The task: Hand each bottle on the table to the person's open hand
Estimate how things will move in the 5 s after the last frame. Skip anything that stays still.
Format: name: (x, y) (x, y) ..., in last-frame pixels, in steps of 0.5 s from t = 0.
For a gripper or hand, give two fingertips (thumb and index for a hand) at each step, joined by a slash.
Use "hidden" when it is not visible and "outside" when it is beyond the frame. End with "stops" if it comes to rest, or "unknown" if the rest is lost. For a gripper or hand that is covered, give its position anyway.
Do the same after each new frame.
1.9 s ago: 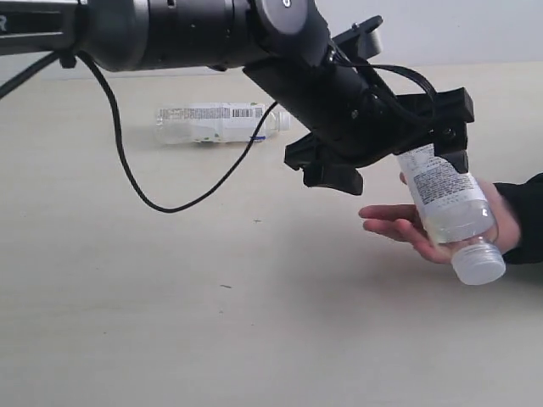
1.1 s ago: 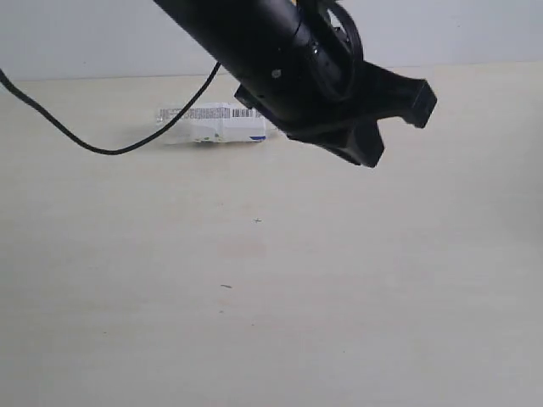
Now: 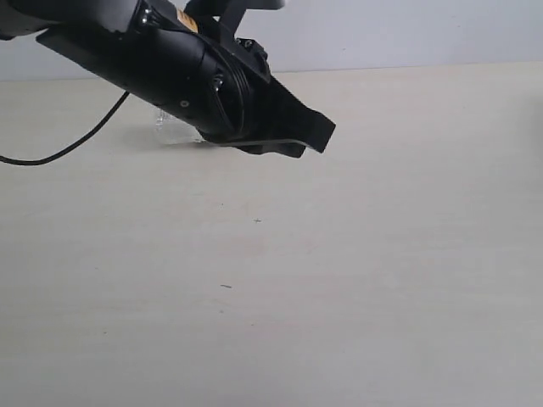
person's hand: outside outside outside (367, 152)/(327, 175) (363, 168)/(321, 194) (360, 170)/(319, 197) (359, 170)/(318, 196) (358, 170)/(317, 196) (357, 172)/(316, 198) stops
robot's left gripper: (302, 147)/(303, 147) (293, 129)/(294, 129) (273, 113)/(274, 113) (179, 94)/(180, 94) (130, 39)/(130, 39) (187, 78)/(187, 78) (204, 68)/(209, 99) (202, 64)/(208, 125) (202, 73)/(207, 133) (210, 86)/(214, 144) (211, 97)/(216, 153)

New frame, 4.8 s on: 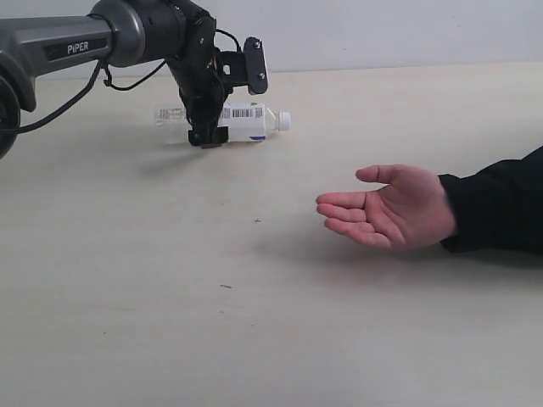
clear plastic bottle with barcode label: (221, 123) (221, 123) (206, 103) (223, 107) (249, 119) (285, 133) (337, 151) (385, 186) (394, 194) (389, 185) (388, 181)
person's hand: (356, 175)/(316, 200) (356, 175)/(316, 200) (355, 174)/(314, 199) (355, 172)/(313, 198) (355, 171)/(311, 197) (356, 170)/(310, 196) (356, 172)/(310, 197) (358, 173)/(311, 199) (376, 175)/(320, 199) (413, 169)/(326, 196) (403, 168)/(332, 185)
robot's left gripper: (211, 87)/(215, 145) (212, 105)/(216, 145) (194, 83)/(204, 121) (182, 67)/(209, 104) (216, 81)/(269, 105) (256, 142)/(317, 162) (288, 160)/(356, 146) (363, 200)/(424, 177) (368, 210)/(425, 188) (362, 205)/(438, 183) (341, 183)/(420, 165)

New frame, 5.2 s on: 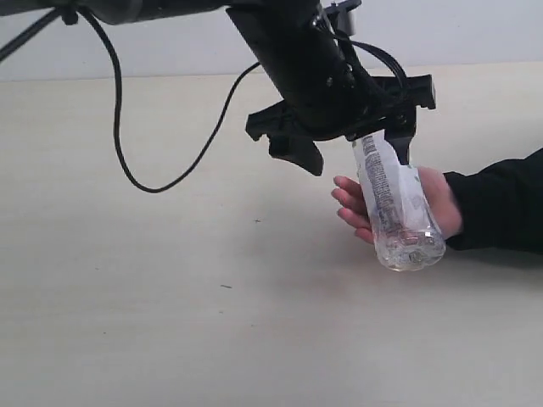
robot's left gripper: (324, 168)/(405, 159) (233, 109)/(309, 136) (227, 66)/(230, 67) (161, 9)/(161, 9) outside outside outside outside outside outside outside

